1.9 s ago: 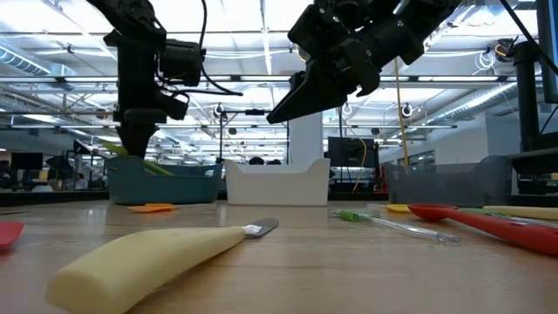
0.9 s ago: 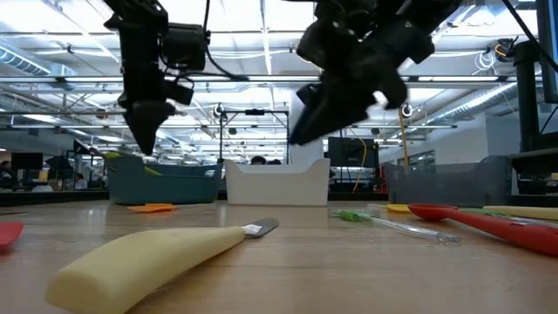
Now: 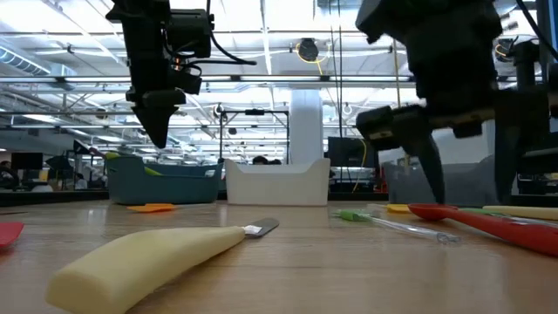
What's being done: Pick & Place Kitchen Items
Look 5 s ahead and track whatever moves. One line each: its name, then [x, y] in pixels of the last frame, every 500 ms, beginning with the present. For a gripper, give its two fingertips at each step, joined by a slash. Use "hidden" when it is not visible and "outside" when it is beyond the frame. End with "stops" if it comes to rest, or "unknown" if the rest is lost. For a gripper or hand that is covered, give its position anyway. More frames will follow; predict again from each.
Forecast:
red spoon: [493, 227] [491, 227] [451, 223] [392, 165] [330, 136] [311, 119] [309, 115] [309, 115] [309, 115] [252, 120] [195, 125]
green brush with clear handle: [394, 225] [393, 224] [372, 223] [368, 224] stops
robot's left gripper: [158, 144]/[162, 147] [158, 144]/[162, 147] [158, 144]/[162, 147] [163, 143]/[167, 146] [243, 105]/[245, 103] [272, 95]/[273, 95] [275, 102]/[275, 103] [276, 101]/[276, 102] [276, 102]/[276, 102] [245, 126]/[245, 127] [178, 103]/[180, 104]
robot's right gripper: [495, 194]/[443, 197] [469, 234]/[434, 230] [457, 232]/[453, 232] [405, 161]/[401, 160] [333, 144]/[331, 143] [308, 117]/[308, 117] stops

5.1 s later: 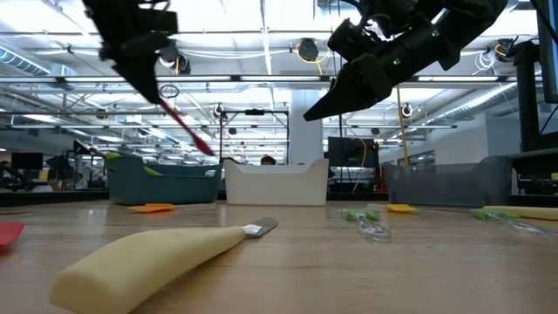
red spoon: [184, 126] [171, 148] [160, 164] [146, 164] stops
cream-handled metal spatula: [499, 211] [499, 211] [499, 211] [499, 211] [499, 211] [499, 211] [499, 211] [499, 211] [497, 205] [494, 191] [488, 152]
robot's left gripper: [158, 102]/[160, 102] [149, 127]/[151, 128] [146, 156]/[149, 158] [141, 159]/[145, 161] [138, 158]/[144, 162] [137, 158]/[146, 162] [140, 158]/[149, 161] [142, 157]/[151, 160] [145, 156]/[155, 159] stops
robot's right gripper: [308, 116]/[307, 117] [308, 116]/[307, 117] [308, 116]/[307, 117] [308, 116]/[307, 117] [310, 113]/[309, 115] [385, 131]/[388, 137] [476, 173]/[482, 175] [501, 194]/[508, 192] [514, 212]/[516, 208] [509, 204]/[509, 203] [492, 133]/[493, 133]

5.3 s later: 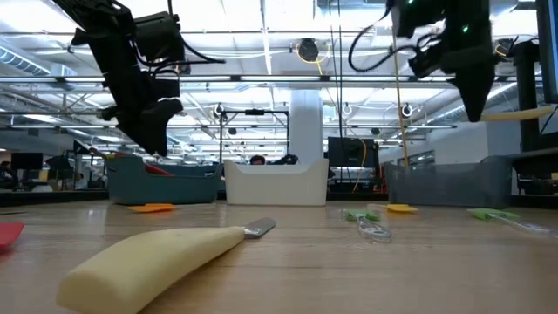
cream-handled metal spatula: [484, 118] [475, 139] [467, 160] [462, 171] stops
cream-handled metal spatula: [5, 214] [5, 214] [5, 214] [5, 214] [5, 214] [5, 214] [5, 214] [9, 212] [30, 205] [50, 198] [80, 182]
orange spatula with clear handle: [166, 208] [166, 208] [166, 208] [166, 208] [166, 208] [166, 208] [166, 208] [168, 207] [178, 202] [189, 198] [200, 199]
robot's left gripper: [157, 152]/[168, 154] [166, 149]/[177, 150] [166, 149]/[177, 150] [167, 150]/[177, 150] [169, 153]/[179, 148] [99, 168]/[113, 161] outside outside outside outside [79, 187]/[79, 187]
robot's right gripper: [477, 118]/[477, 118] [477, 142]/[477, 142] [467, 164]/[466, 163] [464, 166]/[463, 164] [439, 136]/[440, 136] [357, 94]/[359, 96] [326, 83]/[327, 85] [327, 64]/[325, 69] stops

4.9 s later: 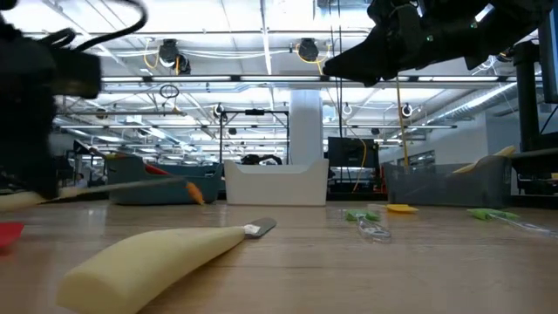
cream-handled metal spatula: [66, 193] [163, 113] [252, 36] [260, 27] [261, 26] [261, 25] [261, 26] [272, 43] [321, 78] [407, 104] [484, 119]
orange spatula with clear handle: [197, 194] [205, 209] stops
robot's left gripper: [51, 199]/[51, 199] [202, 101]/[202, 100] [266, 6]/[267, 4] [268, 3]/[269, 1] [268, 4]/[269, 2] [268, 2]/outside [268, 2]/outside [267, 17]/[268, 15] [256, 59]/[257, 58] [255, 64]/[255, 64] [255, 69]/[256, 68]
robot's right gripper: [327, 65]/[325, 70] [315, 72]/[314, 78] [275, 42]/[274, 50] [260, 26]/[260, 34] [260, 32]/[260, 36] [262, 17]/[262, 28] [257, 19]/[257, 26] [258, 40]/[258, 44] [325, 93]/[326, 95] [415, 109]/[417, 110] [508, 120]/[509, 120]

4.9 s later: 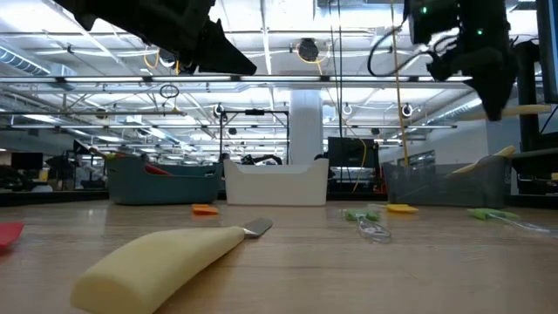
cream-handled metal spatula: [484, 115] [482, 135] [481, 155] [472, 170] [459, 174] stops
robot's left gripper: [255, 68]/[256, 67] [256, 70]/[256, 69] [256, 73]/[256, 72] [256, 75]/[256, 74] [255, 75]/[256, 74] [252, 84]/[253, 83] [253, 85]/[254, 84] [250, 77]/[253, 66] [238, 82]/[243, 59] [240, 60]/[249, 36] [261, 89]/[281, 60]
robot's right gripper: [499, 116]/[501, 116] [510, 140]/[510, 140] [516, 148]/[515, 148] [504, 152]/[501, 151] [504, 133]/[502, 131] [471, 124]/[471, 124] [431, 118]/[431, 119] [405, 108]/[405, 110] [377, 95]/[377, 97] [365, 87]/[364, 90] [362, 85]/[361, 88]

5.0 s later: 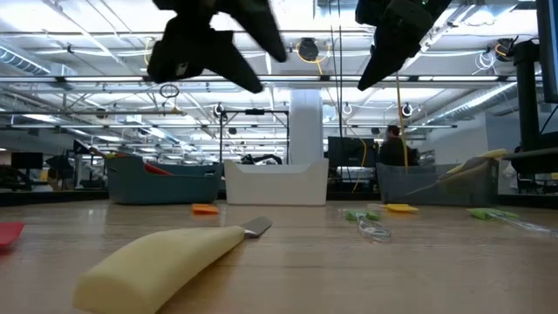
cream-handled metal spatula: [168, 261] [166, 260] [160, 258] [166, 230] [173, 201] [210, 129] [256, 64] [265, 33] [267, 19] [278, 43] [287, 31]
robot's left gripper: [261, 89]/[281, 60] [224, 195]/[257, 174] [179, 257]/[207, 254] [148, 255]/[155, 259] [187, 220]/[189, 221] [244, 115]/[246, 114] [263, 57]/[265, 56] [289, 34]/[291, 34] [269, 16]/[270, 15] [284, 36]/[284, 35] [294, 22]/[294, 20]
robot's right gripper: [362, 85]/[361, 88] [362, 85]/[361, 88] [361, 99]/[358, 102] [361, 98]/[358, 101] [365, 96]/[361, 99] [384, 73]/[378, 79] [396, 37]/[388, 45] [362, 35]/[359, 39] [365, 20]/[360, 26] [354, 40]/[350, 50] [334, 52]/[332, 63]

